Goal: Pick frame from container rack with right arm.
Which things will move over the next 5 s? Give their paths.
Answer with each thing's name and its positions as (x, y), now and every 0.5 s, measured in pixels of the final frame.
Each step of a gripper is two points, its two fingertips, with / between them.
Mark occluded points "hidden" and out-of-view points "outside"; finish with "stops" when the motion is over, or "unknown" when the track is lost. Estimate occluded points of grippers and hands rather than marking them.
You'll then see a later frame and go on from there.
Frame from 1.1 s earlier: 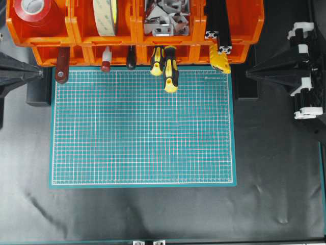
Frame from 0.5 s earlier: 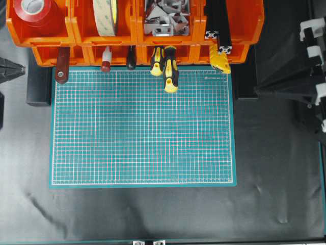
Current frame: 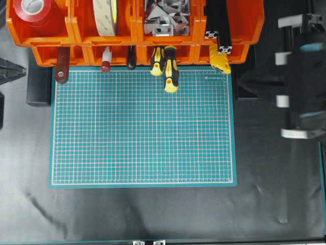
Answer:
black aluminium extrusion frame: (223, 22) (223, 22) (223, 22) (223, 22) (223, 22) (223, 22) (223, 21) (226, 20) (230, 52) (200, 129) (163, 159)
robot's left gripper: (15, 60)/(15, 65) (18, 63)/(18, 68) (20, 64)/(19, 68) (20, 64)/(19, 69) (20, 64)/(19, 69) (20, 64)/(19, 69) (20, 64)/(19, 69) (20, 64)/(19, 69) (19, 64)/(18, 68) (6, 60)/(6, 64) (6, 61)/(6, 66)
robot's right gripper: (240, 85)/(239, 77) (233, 63)/(234, 58) (232, 67)/(234, 57) (230, 75)/(235, 49) (224, 66)/(228, 39) (217, 59)/(222, 31) (218, 51)/(219, 38) (220, 53)/(222, 42) (234, 86)/(239, 77) (205, 174)/(209, 170) (177, 192)/(173, 189)

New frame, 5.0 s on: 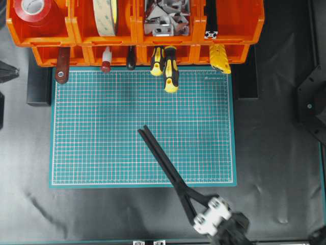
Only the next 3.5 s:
black aluminium extrusion frame: (162, 159) (129, 135) (127, 129) (128, 132) (130, 132) (132, 132) (134, 134) (134, 134)
robot's left gripper: (6, 62)/(6, 66) (6, 66)/(5, 71) (6, 66)/(5, 71) (9, 67)/(8, 71) (9, 67)/(8, 71) (11, 67)/(10, 72) stops
robot's right gripper: (177, 192)/(173, 189) (146, 162)/(139, 156) (143, 154)/(135, 149) (143, 152)/(135, 147) (147, 156)/(138, 149) (157, 162)/(139, 148) (162, 169)/(145, 148) (160, 173)/(146, 147)

